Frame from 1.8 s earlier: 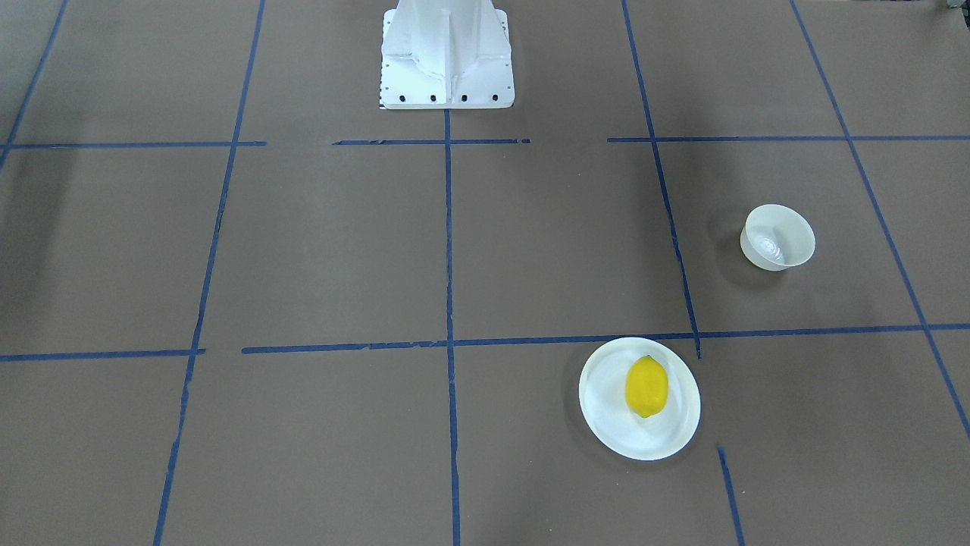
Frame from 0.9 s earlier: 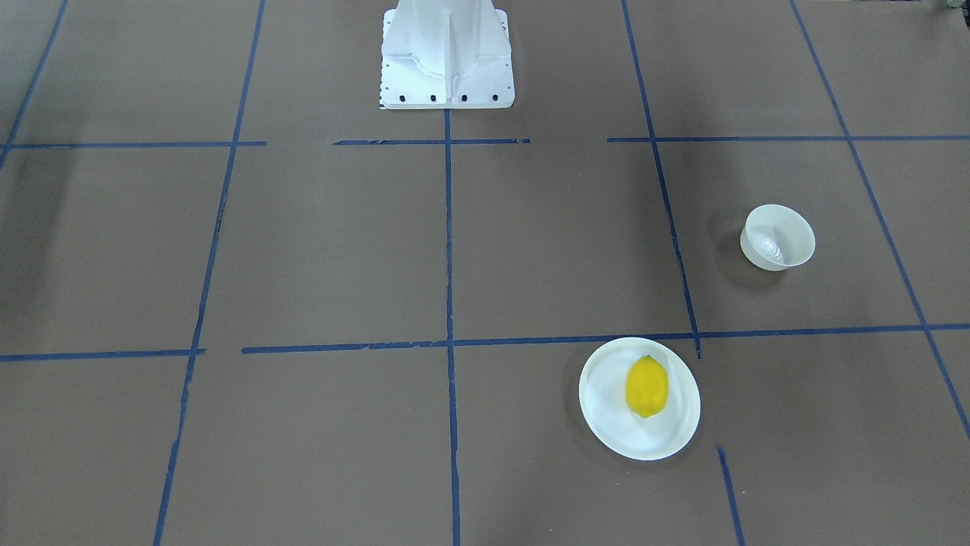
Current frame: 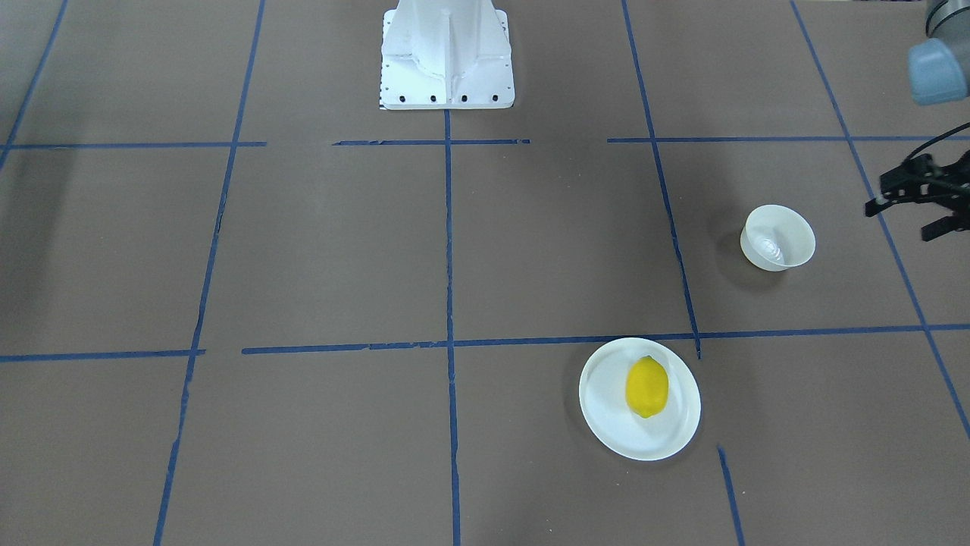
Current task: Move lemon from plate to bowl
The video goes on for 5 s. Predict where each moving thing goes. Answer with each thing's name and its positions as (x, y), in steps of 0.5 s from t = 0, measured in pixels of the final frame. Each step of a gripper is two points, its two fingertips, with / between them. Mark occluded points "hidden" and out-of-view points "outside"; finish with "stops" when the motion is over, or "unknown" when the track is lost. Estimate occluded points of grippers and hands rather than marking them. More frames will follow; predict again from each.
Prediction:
yellow lemon: (647, 387) (647, 387) (647, 387) (647, 387) (646, 388) (644, 390) (645, 388) (708, 314) (736, 285) (763, 258) (789, 231)
robot's left gripper: (923, 234)/(869, 212) (767, 311)/(712, 288) (705, 370)/(650, 350) (683, 388)/(628, 375) (675, 392)/(621, 382) (668, 389)/(618, 379) (658, 389)/(622, 381) (713, 319)/(679, 309) (781, 251)/(749, 245) (799, 228)/(768, 224) (799, 228)/(766, 224)

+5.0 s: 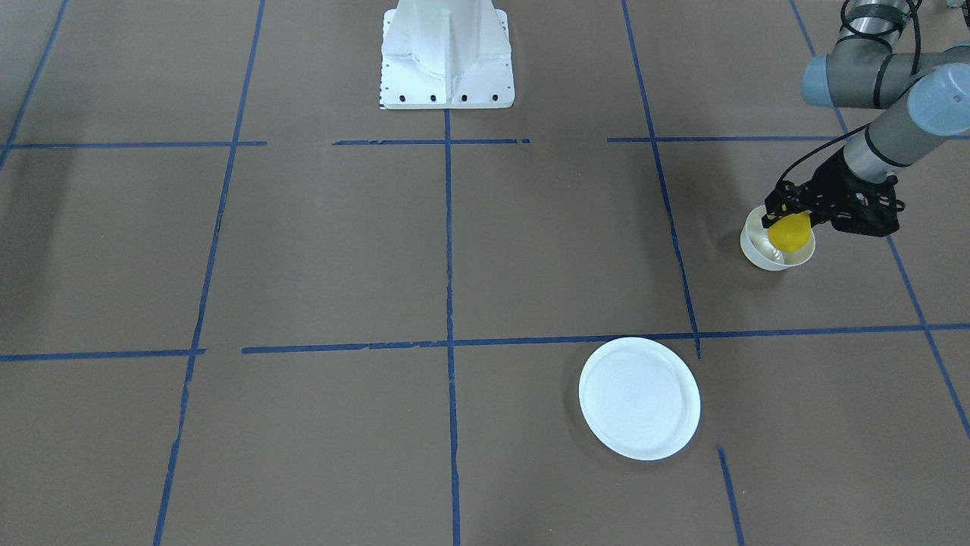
robot's left gripper: (799, 228)/(766, 224) (809, 227)/(764, 219) (936, 196)/(881, 183) outside outside outside outside outside outside stops

